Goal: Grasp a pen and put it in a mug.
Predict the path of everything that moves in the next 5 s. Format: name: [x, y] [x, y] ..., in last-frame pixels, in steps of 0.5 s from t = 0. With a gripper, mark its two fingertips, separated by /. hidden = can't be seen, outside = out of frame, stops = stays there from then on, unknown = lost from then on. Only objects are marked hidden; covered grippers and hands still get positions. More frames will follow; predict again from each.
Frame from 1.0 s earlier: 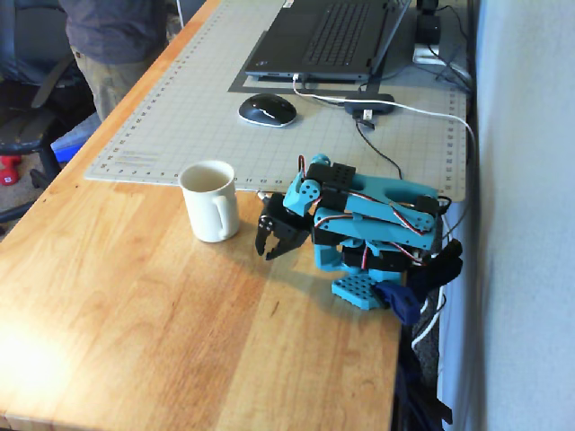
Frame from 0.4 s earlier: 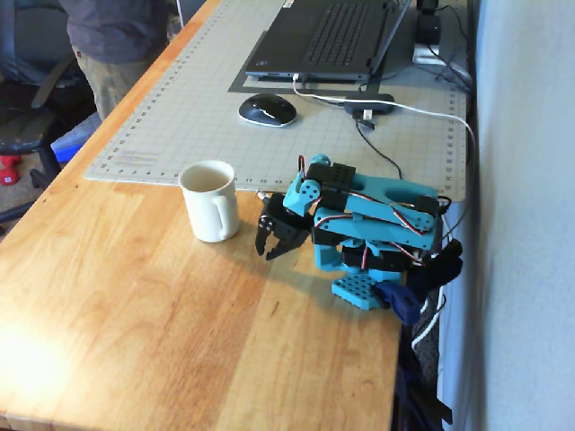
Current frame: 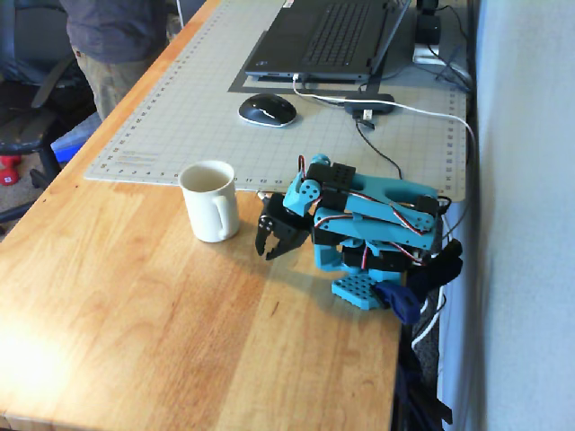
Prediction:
dark pen with silver ends: [279, 215] [279, 215] [279, 215] [279, 215] [279, 215] [279, 215] [279, 215] [278, 216] [276, 216] [275, 216] [261, 186]
gripper: [264, 259]/[261, 258] [262, 228]/[260, 226] [279, 189]/[278, 187] [275, 185]/[276, 183] [270, 173]/[283, 166] [276, 211]/[292, 201] [281, 226]/[297, 216] [281, 228]/[296, 217] [281, 228]/[295, 216] [281, 228]/[286, 223] [269, 206]/[275, 201]

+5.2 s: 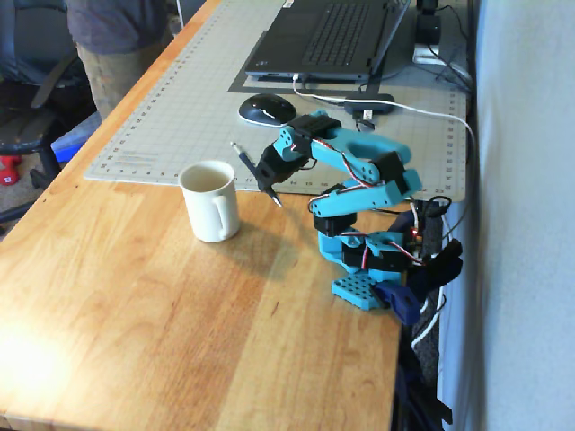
dark pen with silver ends: [256, 174] [240, 102] [203, 79] [206, 88] [216, 89] [217, 95] [222, 125] [222, 157] [202, 183] [198, 193] [198, 190]
gripper: [262, 189]/[267, 184] [246, 121]/[251, 115] [217, 77]/[214, 68] [218, 67]/[211, 66] [218, 65]/[211, 67] [218, 72]/[211, 75] [225, 112]/[218, 114] [230, 134]/[223, 137] [230, 126]/[218, 130] [220, 148]/[214, 144] [235, 210]/[231, 207]

